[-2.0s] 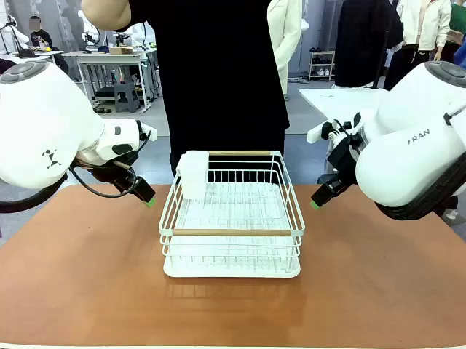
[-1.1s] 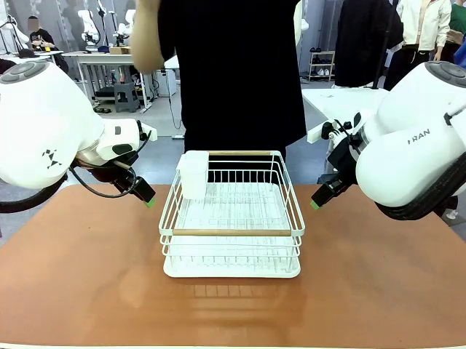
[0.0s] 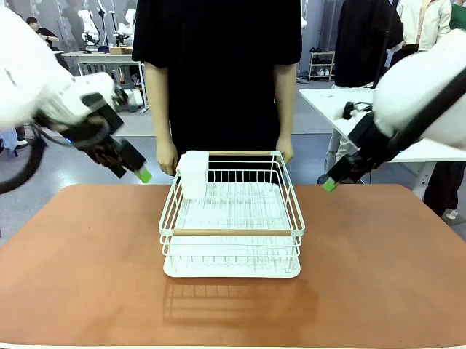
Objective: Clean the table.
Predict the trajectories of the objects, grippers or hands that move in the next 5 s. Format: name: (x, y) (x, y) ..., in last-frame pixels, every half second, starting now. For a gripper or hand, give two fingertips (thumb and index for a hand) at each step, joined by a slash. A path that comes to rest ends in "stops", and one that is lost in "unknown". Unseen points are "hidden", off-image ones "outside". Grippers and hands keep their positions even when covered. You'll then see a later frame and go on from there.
hand on the right: (278, 159)/(282, 164) (268, 174)/(272, 179) (268, 177)/(272, 183) (271, 177)/(275, 183) (267, 175)/(271, 181) (265, 174)/(268, 179) (267, 173)/(271, 179) stops
robot's left gripper: (148, 175)/(126, 171) (82, 135)/(80, 160) (45, 145)/(46, 175) (35, 138)/(40, 172) outside outside outside outside outside outside outside
robot's right gripper: (355, 180)/(332, 186) (378, 196)/(366, 177) (404, 210)/(392, 182) (410, 213)/(400, 183) (447, 215)/(446, 177) outside outside outside outside outside outside

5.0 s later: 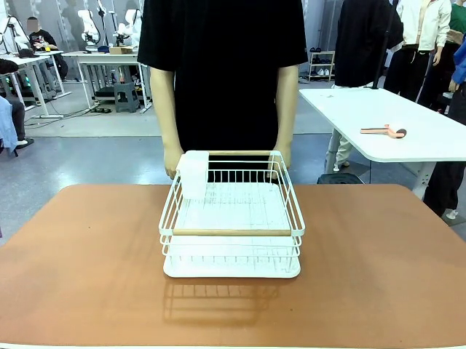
peach lint roller: (385, 132) (385, 132) (385, 132) (385, 132) (385, 132) (385, 132) (385, 132) (382, 109) (338, 105) (360, 109) (358, 103)
hand on the left: (179, 174)/(175, 180) (176, 177)/(172, 182) (171, 178)/(167, 183) (173, 178)/(168, 183) (189, 180)/(183, 185) (246, 178)/(239, 184) (269, 175)/(263, 181) (255, 174)/(249, 178) (199, 170)/(194, 176) (205, 171)/(200, 177) (213, 177)/(208, 183)
hand on the right: (268, 174)/(272, 179) (261, 168)/(265, 174) (255, 172)/(259, 177) (258, 173)/(263, 179) (296, 148)/(302, 153) (356, 120)/(365, 122) (374, 129)/(385, 131) (379, 102)/(391, 101) (334, 105)/(347, 105) (355, 111)/(373, 111) (352, 106)/(366, 110)

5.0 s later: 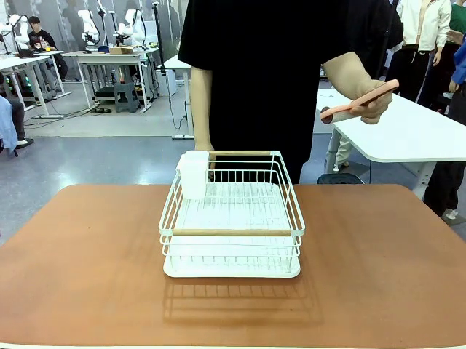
peach lint roller: (358, 103) (356, 105) (347, 104) (342, 105) (344, 106) (350, 113) (356, 117) stops
hand on the left: (213, 177)/(208, 183) (209, 172)/(204, 180) (201, 173)/(196, 179) stops
hand on the right: (352, 106)/(366, 110) (351, 109)/(366, 110) (343, 110)/(356, 110) (338, 110)/(352, 110) (340, 111)/(354, 111) (344, 116)/(361, 118) (349, 120)/(365, 121) stops
robot's right gripper: outside outside (447, 129)/(426, 77) (410, 123)/(394, 74) (412, 118)/(396, 70) (398, 117)/(378, 77) (391, 119)/(373, 79) (385, 128)/(368, 89) (371, 109)/(370, 106) (374, 112)/(372, 106) (375, 113)/(372, 106)

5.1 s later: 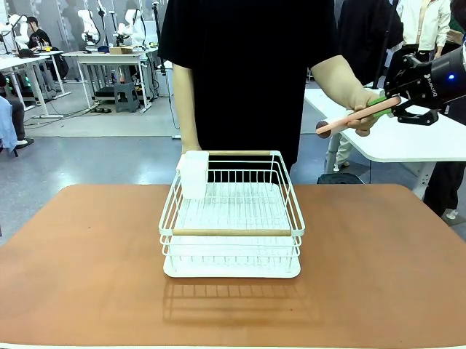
white wire dish rack: (232, 214) (232, 214) (232, 214) (232, 214) (231, 213) (226, 191) (214, 130) (222, 119) (231, 118) (226, 116) (218, 116)
peach lint roller: (354, 118) (353, 119) (353, 119) (353, 119) (353, 119) (353, 119) (353, 119) (353, 129) (356, 148) (359, 167) (347, 183)
hand on the left: (200, 172)/(195, 179) (197, 172)/(192, 178) (190, 170)/(184, 177) (174, 172)/(171, 176) (171, 179)/(169, 193) (172, 163)/(170, 176) (172, 116)/(172, 132) (181, 107)/(180, 123) (188, 106)/(186, 121) (186, 106)/(185, 120) (180, 107)/(179, 121)
hand on the right: (348, 124)/(363, 124) (333, 153)/(338, 166) (288, 167)/(292, 174) (293, 168)/(292, 175) (290, 178)/(294, 192) (279, 156)/(283, 170) (265, 111)/(270, 128) (265, 108)/(272, 123) (268, 108)/(276, 121) (262, 107)/(270, 121) (255, 107)/(262, 120)
robot's right gripper: (375, 114)/(372, 106) (375, 115)/(372, 106) (375, 115)/(372, 106) (375, 115)/(372, 106) (375, 115)/(372, 106) (375, 115)/(372, 106) (375, 115)/(372, 106) (372, 119)/(367, 110) (381, 145)/(374, 139) (384, 149)/(376, 143) (367, 175)/(360, 170)

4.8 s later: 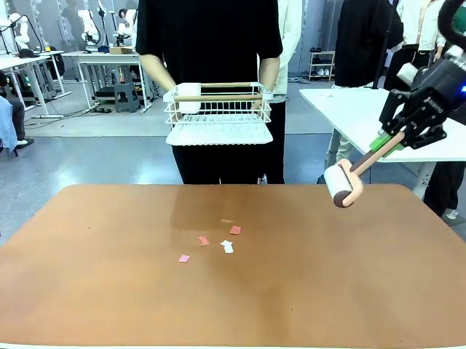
peach lint roller: (357, 172) (332, 200) (317, 211) (314, 211) (292, 216) (276, 222) (252, 224) (226, 225) (200, 227) (179, 228) (179, 227)
square red paper scrap: (235, 230) (235, 230) (235, 230) (235, 230) (235, 230) (235, 230) (223, 227) (207, 224) (191, 221) (178, 219) (177, 218)
white paper scrap: (227, 246) (227, 246) (227, 246) (227, 246) (227, 246) (227, 246) (215, 247) (199, 247) (183, 247) (171, 247) (171, 246)
hand on the right: (254, 106)/(261, 119) (256, 109)/(264, 121) (258, 111)/(268, 123) stops
robot's right gripper: (378, 158)/(371, 153) (351, 191)/(344, 187) (335, 197)/(328, 193) (334, 197)/(327, 193) (308, 201)/(301, 196) (291, 209)/(285, 205) (284, 211)/(278, 207) (264, 214)/(258, 210) (223, 217)/(216, 213) (198, 220)/(191, 216) (198, 220)/(191, 216)

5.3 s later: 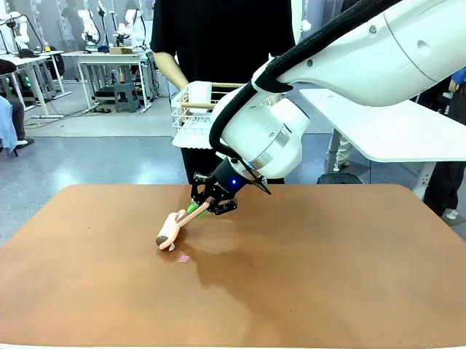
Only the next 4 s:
peach lint roller: (179, 227) (179, 225) (188, 202) (250, 188) (288, 224) (283, 238) (264, 246) (226, 246) (198, 244)
square red paper scrap: (177, 217) (177, 217) (186, 193) (243, 182) (277, 216) (275, 228) hidden (221, 235) hidden
white paper scrap: (172, 246) (173, 246) (182, 225) (247, 212) (286, 246) (285, 258) hidden (224, 265) (175, 263)
robot's right gripper: (198, 220)/(191, 216) (196, 214)/(189, 210) (208, 188)/(201, 184) (273, 179)/(267, 174) (307, 209)/(299, 204) (304, 225)/(296, 220) (282, 232)/(274, 228) (243, 232)/(236, 228) (217, 232)/(210, 229)

